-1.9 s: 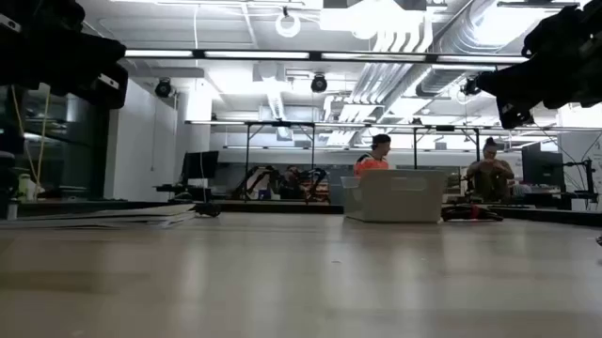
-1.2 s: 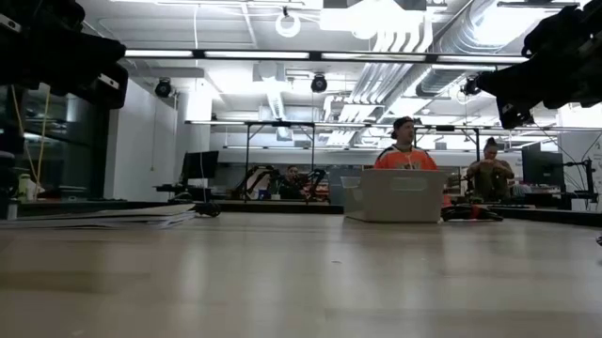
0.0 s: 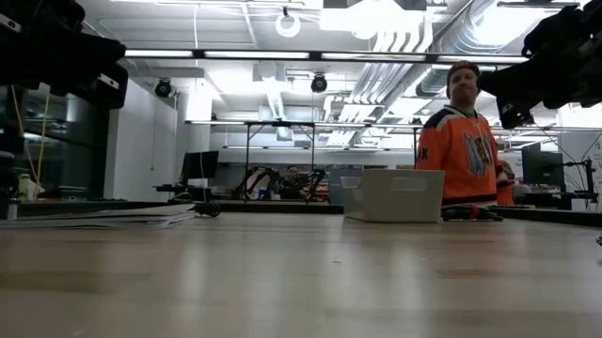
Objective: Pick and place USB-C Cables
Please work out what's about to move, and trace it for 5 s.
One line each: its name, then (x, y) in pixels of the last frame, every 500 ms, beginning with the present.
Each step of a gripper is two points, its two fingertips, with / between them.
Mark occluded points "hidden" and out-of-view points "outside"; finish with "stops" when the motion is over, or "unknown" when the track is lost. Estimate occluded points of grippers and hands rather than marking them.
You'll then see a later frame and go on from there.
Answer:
small black coiled cable: (206, 209) (206, 209) (206, 209) (206, 209) (206, 209) (206, 209) (206, 209) (206, 209) (206, 209) (206, 209) (235, 184)
robot's left gripper: (120, 49)/(119, 49) (120, 49)/(119, 49) (120, 49)/(119, 49) (120, 49)/(119, 49) (120, 49)/(119, 49) (144, 27)/(143, 26) (200, 105)/(203, 103) (231, 167)/(226, 172) (216, 204)/(207, 210) (211, 215)/(204, 219) (236, 199)/(236, 199)

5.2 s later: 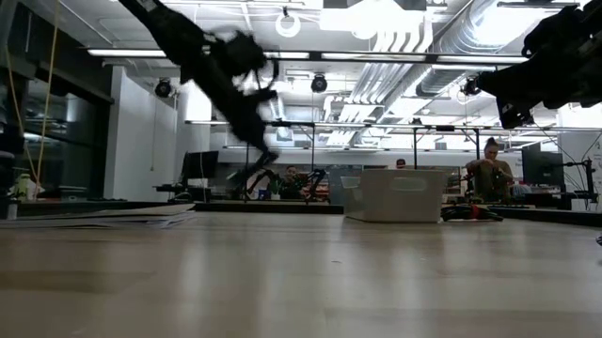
small black coiled cable: (255, 167) (324, 77) (325, 72) (325, 72) (325, 72) (325, 69) (327, 68) (328, 68) (341, 75) (363, 87) (384, 100)
robot's left gripper: (278, 152)/(278, 152) (329, 43)/(329, 43) (329, 38)/(329, 38) (328, 38)/(328, 38) (328, 38)/(328, 38) (330, 33)/(330, 33) (336, 30)/(336, 30) (336, 31)/(336, 31) (333, 39)/(333, 33) (300, 52)/(299, 40) (259, 50)/(255, 37)
robot's right gripper: (477, 86)/(477, 86) (477, 86)/(477, 86) (477, 86)/(477, 86) (474, 71)/(474, 71) (456, 8)/(456, 8) (349, 56)/(353, 65) (314, 63)/(322, 76) (320, 70)/(321, 72) (321, 75)/(322, 77) (363, 83)/(364, 84) (382, 104)/(383, 105)

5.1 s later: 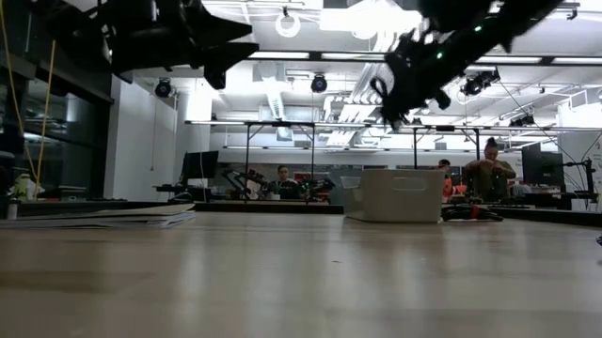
small black coiled cable: (388, 102) (388, 163) (397, 184) hidden hidden hidden hidden hidden hidden hidden hidden
robot's left gripper: (258, 44)/(253, 30) (259, 25)/(250, 8) (259, 27)/(250, 11) (259, 27)/(250, 11) (260, 31)/(253, 15) (260, 38)/(254, 22) stops
robot's right gripper: (382, 118)/(383, 118) (371, 178)/(373, 178) (381, 203)/(385, 203) (378, 203)/(388, 203) (372, 159)/(385, 159) (387, 75)/(396, 82) (396, 62)/(399, 69) (420, 72)/(421, 83) (421, 76)/(428, 85) (469, 173)/(479, 169) (465, 202)/(475, 199)

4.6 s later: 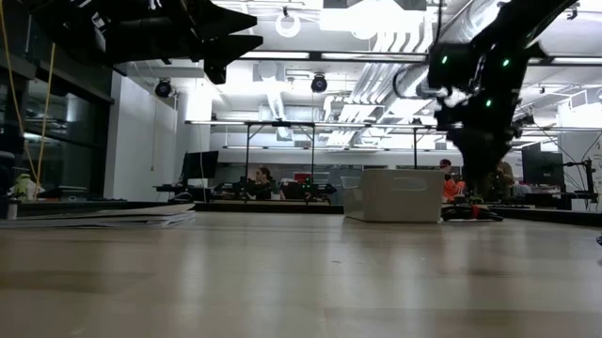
black cable with red tie: (470, 213) (470, 213) (470, 213) (470, 213) (470, 213) (467, 213) (462, 213) (456, 190) (450, 167) (444, 144) (414, 110)
white plastic basket: (393, 195) (393, 195) (393, 195) (393, 195) (393, 195) (393, 195) (381, 195) stops
robot's right gripper: (471, 185)/(480, 181) (454, 197)/(465, 195) (460, 187)/(481, 185) (456, 180)/(479, 180) (469, 197)/(494, 201) (460, 205)/(485, 212) (454, 216)/(478, 223) (463, 219)/(478, 223) (470, 216)/(473, 216) (434, 148)/(437, 149) (378, 65)/(379, 67)

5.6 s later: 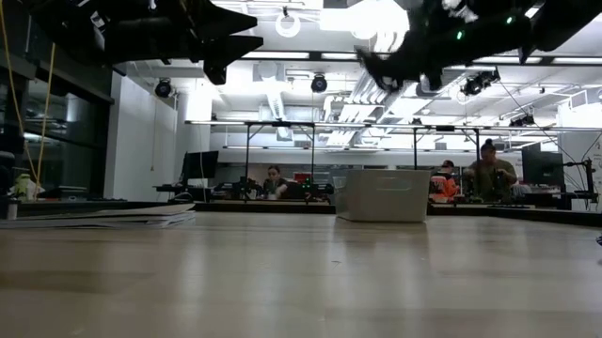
black cable with red tie: (378, 69) (383, 136) (386, 183) (387, 193) hidden hidden hidden hidden hidden hidden hidden
robot's right gripper: (372, 74)/(373, 75) (370, 155)/(372, 155) (368, 197)/(370, 196) (369, 203)/(374, 202) (367, 203)/(377, 201) (363, 195)/(380, 192) (361, 121)/(376, 122) (374, 79)/(381, 95) (377, 20)/(376, 42) stops

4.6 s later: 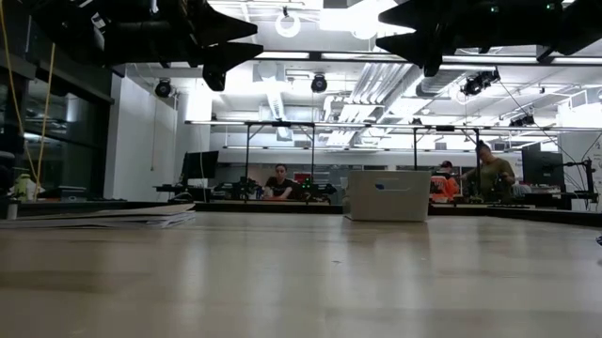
black and white braided cable: (600, 240) (600, 240) (600, 240) (600, 240) (600, 240) (600, 240) hidden (583, 232) (571, 215) (454, 145) (318, 54)
robot's left gripper: (262, 47)/(259, 32) (262, 47)/(259, 32) (262, 47)/(259, 31) (262, 46)/(259, 31) (263, 47)/(259, 32) (262, 47)/(259, 32) (262, 47)/(259, 32) (262, 47)/(259, 32) (262, 47)/(259, 32) (263, 47)/(259, 31) (264, 34)/(260, 18)
robot's right gripper: (377, 20)/(376, 42) (377, 20)/(376, 42) outside/(374, 20) (543, 96)/(509, 117) outside/(569, 181) outside/(598, 233) outside outside outside (469, 156)/(467, 156) (315, 62)/(315, 62)

